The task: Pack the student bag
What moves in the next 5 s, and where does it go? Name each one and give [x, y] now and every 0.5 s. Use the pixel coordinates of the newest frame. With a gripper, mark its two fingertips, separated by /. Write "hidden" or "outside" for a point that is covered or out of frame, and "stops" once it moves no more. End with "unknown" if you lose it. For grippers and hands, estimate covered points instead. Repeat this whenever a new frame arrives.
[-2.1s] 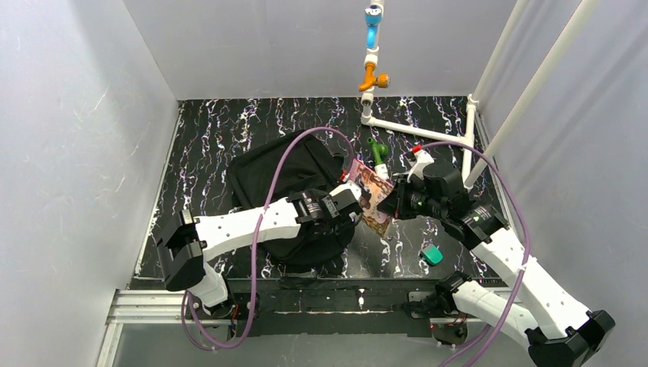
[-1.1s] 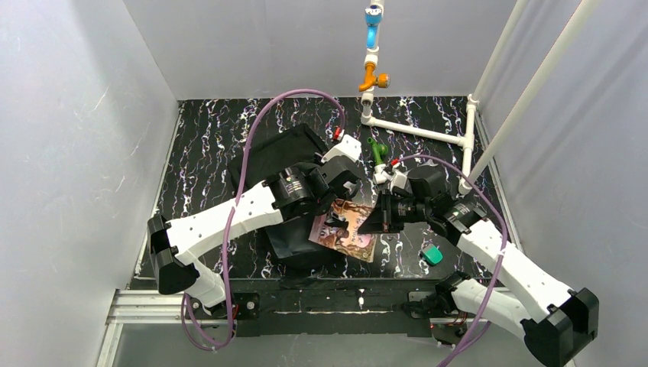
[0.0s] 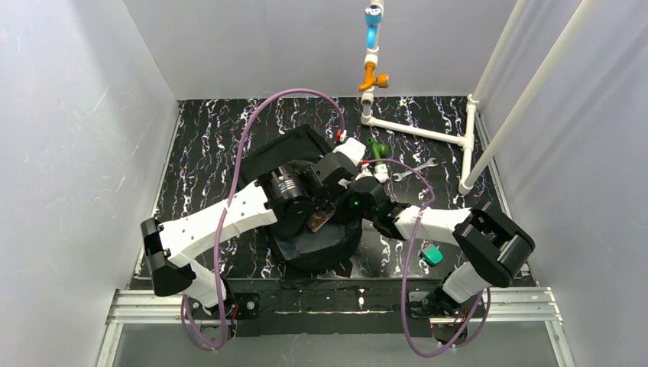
left gripper: [343, 196]/[349, 189] [343, 196]/[349, 189] [340, 199]/[346, 192] [338, 202]/[345, 195] [336, 205]/[342, 198] [337, 207]/[343, 200] [337, 208]/[343, 201] [338, 211]/[345, 202] [340, 217]/[349, 206] [340, 215]/[349, 202] [336, 200]/[342, 189]
right gripper: [329, 213]/[329, 207] [322, 217]/[322, 210] [321, 213]/[321, 206] [327, 213]/[327, 203] [341, 216]/[340, 196] [356, 204]/[358, 185] [357, 203]/[360, 186] [356, 203]/[358, 190] [358, 200]/[360, 190] [359, 203]/[360, 195] [359, 215]/[360, 208]

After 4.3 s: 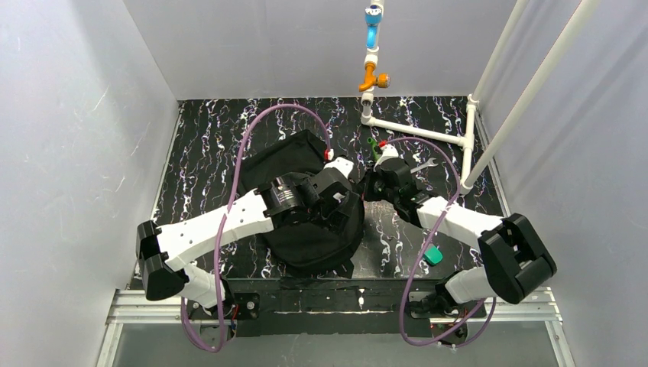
left gripper: [341, 221]/[351, 208] [338, 206]/[345, 194] [334, 191]/[339, 180] [330, 177]/[332, 166] [332, 219]/[332, 194] [340, 247]/[341, 219] [343, 249]/[347, 229] [342, 250]/[348, 236] [339, 252]/[345, 241] [317, 254]/[324, 245] [321, 246]/[328, 236]
right gripper: [359, 198]/[360, 190] [359, 210]/[360, 203] [359, 223]/[360, 216] [359, 236]/[359, 229] [355, 241]/[354, 217] [358, 235]/[357, 198] [361, 227]/[362, 188] [359, 227]/[361, 189] [358, 230]/[360, 199] [348, 214]/[347, 189] [347, 208]/[347, 179]

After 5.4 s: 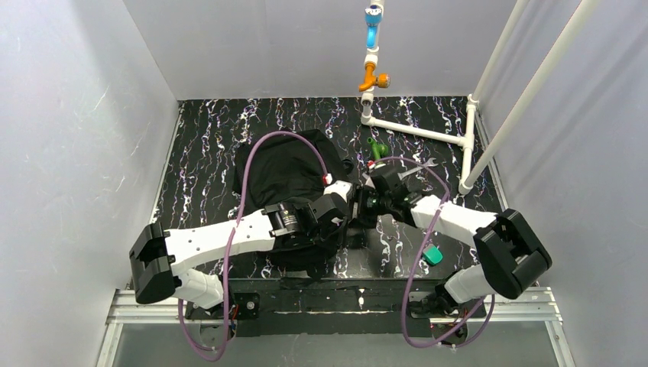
black backpack: [296, 199] [296, 194] [296, 189] [300, 188] [304, 188] [307, 188] stops
left gripper: [337, 241]/[343, 230] [321, 241]/[327, 230] [305, 240]/[311, 229] [309, 239]/[314, 222] [314, 237]/[317, 214] [318, 235]/[320, 207] [319, 234]/[320, 203] [315, 232]/[316, 204] [310, 231]/[312, 205] [306, 230]/[308, 206] [301, 229]/[305, 206]
right gripper: [351, 223]/[354, 193] [352, 212]/[355, 192] [354, 201]/[357, 192] [357, 202]/[360, 193] [361, 203]/[364, 195] [365, 204]/[367, 197] stops

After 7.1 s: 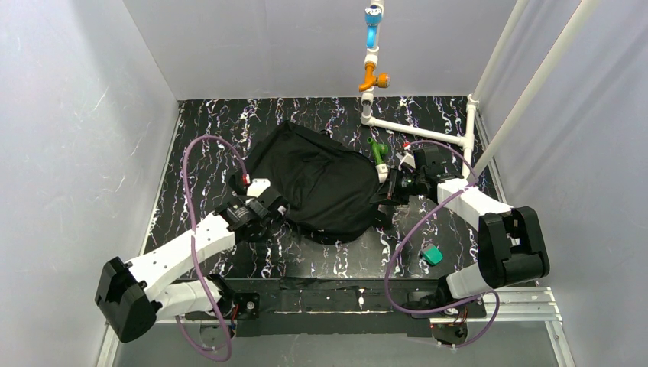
black backpack: [314, 185] [311, 185] [311, 185] [311, 185] [310, 186] [308, 186] [307, 186] [307, 193] [311, 201] [315, 200] [317, 202]
left gripper: [282, 223]/[288, 210] [313, 238]/[320, 205] [323, 236]/[327, 203] [323, 240]/[329, 208] [318, 241]/[325, 210] [308, 236]/[316, 209] [297, 232]/[307, 208] [288, 227]/[291, 199] [301, 205]/[297, 172] [331, 176]/[330, 149] [330, 185]/[328, 155]
right gripper: [373, 202]/[374, 198] [372, 202]/[373, 198] [371, 202]/[372, 198] [369, 203]/[370, 199] [368, 205]/[369, 201] [368, 207]/[369, 203] [367, 210]/[368, 206] [359, 225]/[363, 208] [351, 233]/[355, 199] [354, 212]/[355, 179] [353, 201]/[356, 166]

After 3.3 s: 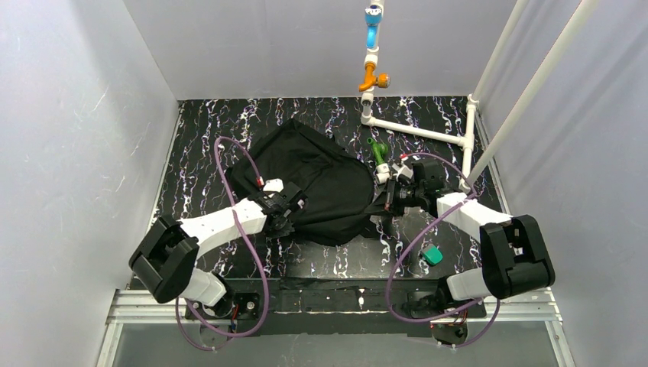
black backpack: [306, 186] [309, 200] [313, 200] [316, 201] [318, 203] [320, 206] stops
left gripper: [292, 229]/[303, 208] [283, 226]/[279, 190] [328, 178]/[325, 151] [329, 180]/[328, 151] [333, 190]/[330, 161] [332, 196]/[327, 165] [325, 193]/[318, 162] [317, 186]/[309, 154] [317, 169]/[314, 146] [321, 173]/[319, 148] [317, 175]/[320, 160]
right gripper: [367, 211]/[368, 207] [351, 241]/[358, 209] [353, 218]/[354, 185] [355, 209]/[357, 174] [349, 188]/[354, 154] [335, 175]/[343, 145] [327, 178]/[335, 157] [330, 189]/[333, 180] stops

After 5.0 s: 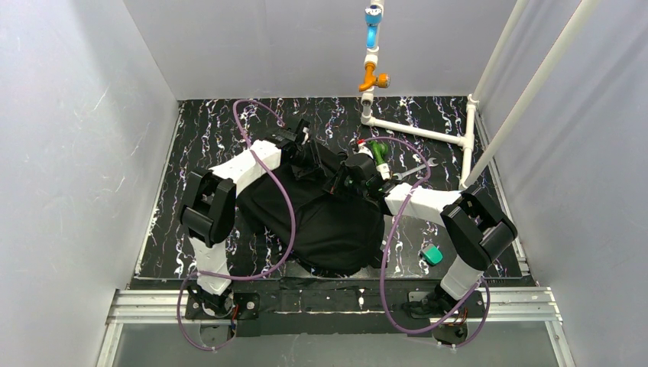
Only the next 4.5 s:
left gripper: [317, 175]/[320, 160] [310, 175]/[319, 164] [306, 174]/[318, 163] [296, 184]/[312, 175] [274, 209]/[284, 198] [260, 233]/[266, 215] [279, 227]/[273, 193] [291, 213]/[282, 176] [300, 213]/[290, 174] [303, 212]/[294, 174]
right gripper: [329, 192]/[332, 185] [329, 192]/[332, 185] [329, 192]/[332, 185] [335, 179]/[337, 172] [333, 178]/[336, 171] [328, 180]/[331, 167] [322, 194]/[324, 162] [401, 192]/[411, 165] [421, 229]/[442, 245] [416, 249]/[440, 266]

